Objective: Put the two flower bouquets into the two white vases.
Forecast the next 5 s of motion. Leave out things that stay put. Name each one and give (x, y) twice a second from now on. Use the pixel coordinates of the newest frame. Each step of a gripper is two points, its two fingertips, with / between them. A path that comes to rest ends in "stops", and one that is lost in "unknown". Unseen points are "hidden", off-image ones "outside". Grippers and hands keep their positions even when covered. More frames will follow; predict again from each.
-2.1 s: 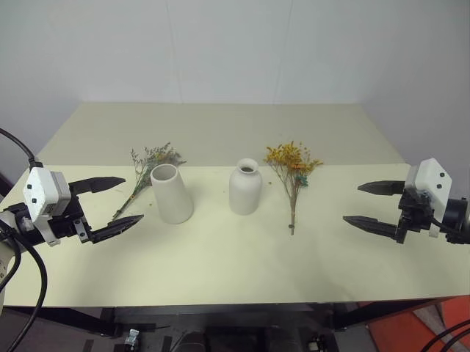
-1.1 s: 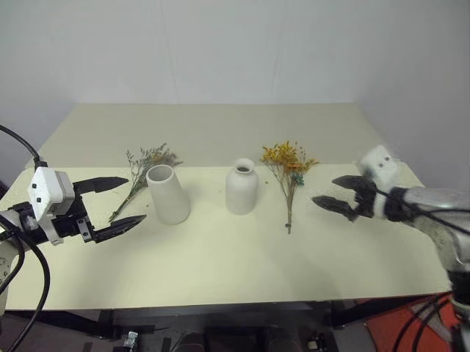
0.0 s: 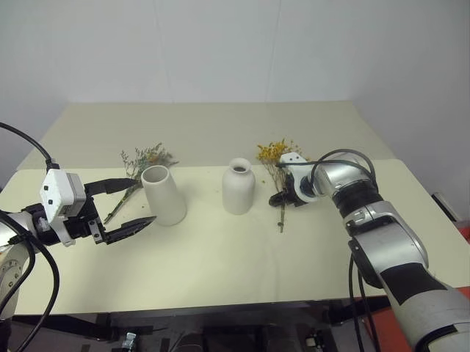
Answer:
yellow flower bouquet: (279, 171) (271, 165) (271, 158) (273, 132) (285, 57) (273, 48) (256, 43) (244, 44) (232, 58) (222, 80) (227, 95)
left gripper: (138, 181)/(156, 217) (147, 169)/(165, 204) (174, 145)/(190, 178) (211, 132)/(222, 164) (236, 125)/(246, 155) (231, 134)/(239, 162) (224, 142)/(230, 169) (219, 148)/(224, 175) (216, 152)/(222, 179) stops
right gripper: (284, 182)/(269, 202) (284, 184)/(280, 190) (286, 174)/(283, 178) (288, 157)/(285, 161) (293, 103)/(289, 106) (278, 98)/(274, 100) (259, 100)/(255, 100) (245, 104)/(240, 104) (236, 119)/(232, 119) (235, 139)/(226, 141) (245, 137)/(219, 145)

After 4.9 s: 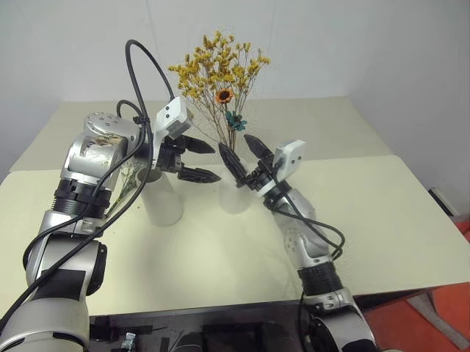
yellow flower bouquet: (222, 94) (243, 98) (242, 98) (239, 97) (253, 100) (247, 98) (248, 109) (246, 120) stops
left gripper: (216, 152)/(221, 179) (214, 151)/(220, 179) (213, 152)/(219, 180) (213, 152)/(219, 180) (213, 153)/(219, 180) (214, 153)/(220, 180) (214, 153)/(220, 180) (212, 150)/(219, 179) (175, 150)/(192, 171) (156, 150)/(162, 157) (161, 151)/(166, 156)
right gripper: (245, 135)/(219, 143) (247, 145)/(222, 155) (242, 146)/(226, 152) (240, 149)/(234, 150) (245, 156)/(240, 157) (238, 153)/(233, 153) (245, 148)/(228, 156) (269, 166)/(248, 188) (264, 163)/(248, 185) (251, 157)/(237, 177) (251, 157)/(237, 177)

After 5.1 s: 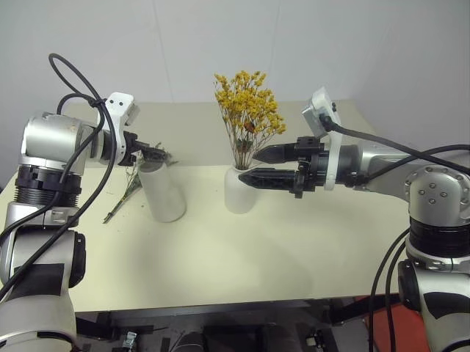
green bouquet with pine cone: (140, 173) (140, 173) (140, 173) (141, 172) (142, 172) (142, 172) (137, 171) (137, 131) (137, 72) (126, 39) (134, 59)
left gripper: (163, 151)/(168, 157) (169, 158)/(173, 164) (151, 152)/(156, 159) (139, 150)/(143, 158) (140, 169)/(142, 181) (135, 185)/(142, 198) (124, 190)/(133, 197) (127, 160)/(132, 163) (136, 109)/(141, 112) (139, 78)/(144, 81) (147, 111)/(152, 113)
right gripper: (252, 157)/(238, 177) (250, 158)/(237, 180) (249, 162)/(236, 184) (245, 164)/(232, 187) (235, 161)/(221, 184) (236, 161)/(222, 183) (240, 161)/(226, 185) (243, 163)/(229, 187) (245, 166)/(231, 191) (245, 171)/(232, 196) (244, 171)/(231, 196)

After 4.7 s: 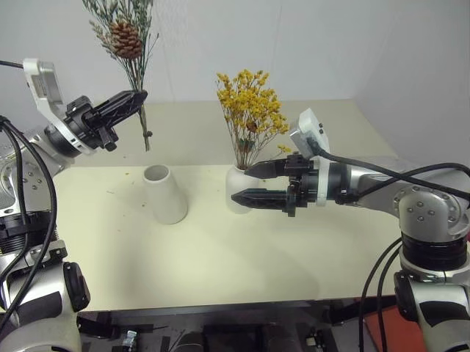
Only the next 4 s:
green bouquet with pine cone: (129, 45) (137, 67) (148, 72) (167, 106) (173, 127) (177, 128) (169, 131) (160, 134) (149, 136)
left gripper: (143, 91)/(148, 93) (150, 125)/(154, 127) (156, 129)/(161, 132) (162, 146)/(167, 152) (153, 144)/(171, 162) (137, 161)/(158, 178) (137, 163)/(158, 186) (137, 165)/(157, 194) (137, 164)/(156, 199)
right gripper: (244, 172)/(231, 197) (245, 171)/(231, 195) (244, 171)/(231, 196) (246, 171)/(232, 194) (246, 171)/(232, 194) (243, 174)/(231, 199) (259, 174)/(247, 199) (275, 174)/(262, 199) (292, 175)/(279, 201)

